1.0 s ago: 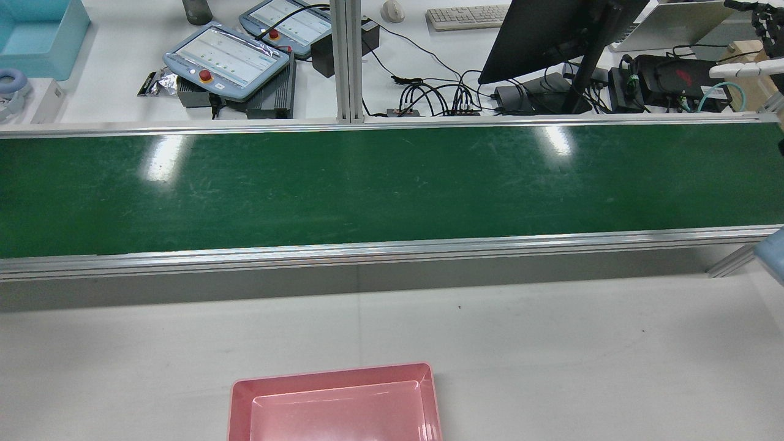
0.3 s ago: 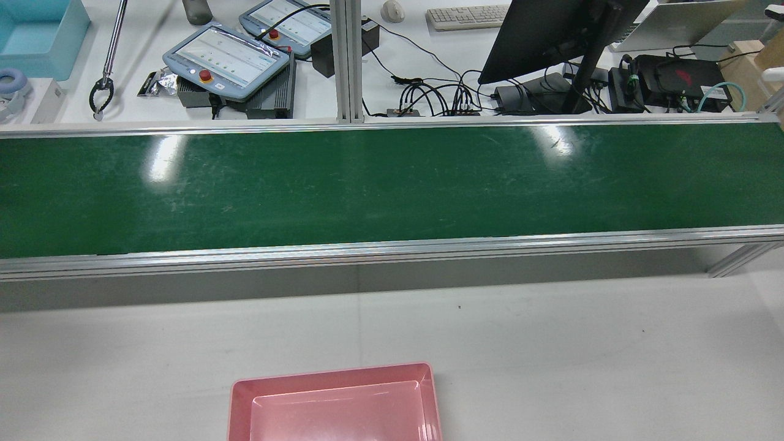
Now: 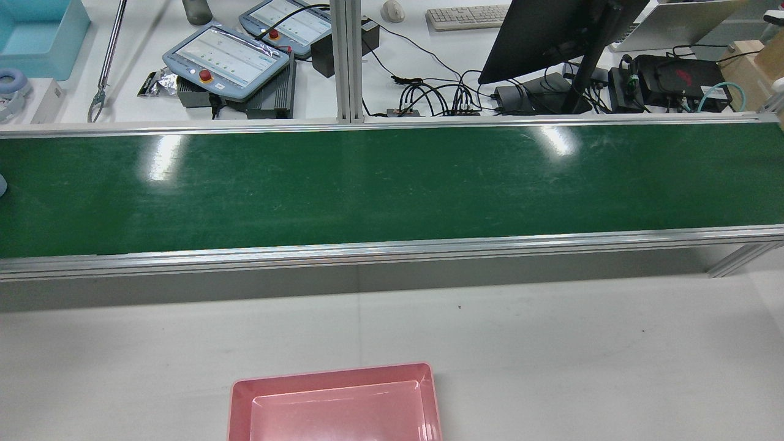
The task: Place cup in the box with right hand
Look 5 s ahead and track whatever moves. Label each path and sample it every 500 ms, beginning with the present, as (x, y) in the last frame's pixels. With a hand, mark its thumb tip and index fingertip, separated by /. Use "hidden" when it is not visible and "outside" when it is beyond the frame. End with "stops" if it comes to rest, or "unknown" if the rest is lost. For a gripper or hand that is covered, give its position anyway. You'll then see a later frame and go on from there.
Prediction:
light blue plastic cup: (0, 181) (53, 168) (77, 163) (193, 160) (276, 157) (352, 155) (428, 153) (497, 151) (543, 151) (609, 149) (680, 147)
right robot hand: (774, 87)/(767, 18) outside outside (774, 134)/(755, 77) (771, 130)/(751, 72) (744, 131)/(724, 73) (714, 133)/(695, 74) (692, 137)/(673, 79) (700, 150)/(684, 95) (704, 156)/(686, 104) (704, 160)/(686, 109)

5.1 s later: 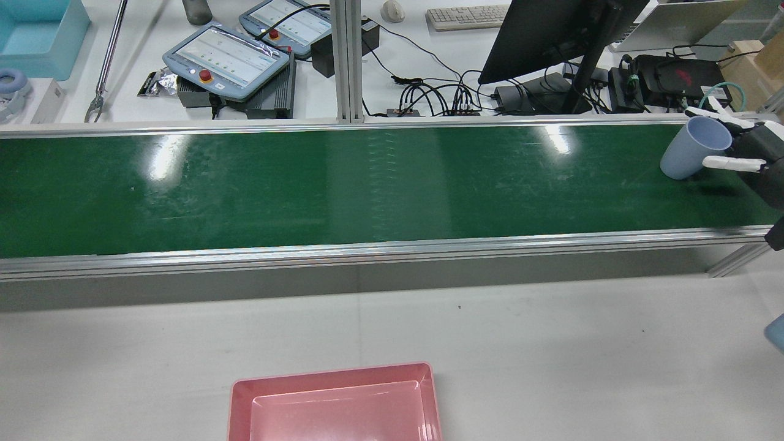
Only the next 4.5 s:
light blue plastic cup: (695, 147) (726, 146) (743, 119) (669, 112) (508, 235) (422, 362) (405, 392) (383, 430) hidden hidden
right robot hand: (704, 160)/(686, 110) (695, 168)/(685, 134) (709, 142)/(691, 135) (631, 153)/(617, 132) (494, 273)/(462, 240) (427, 403)/(383, 363) (421, 426)/(364, 371) (410, 440)/(341, 359) (415, 392)/(357, 296) (536, 225)/(508, 138)

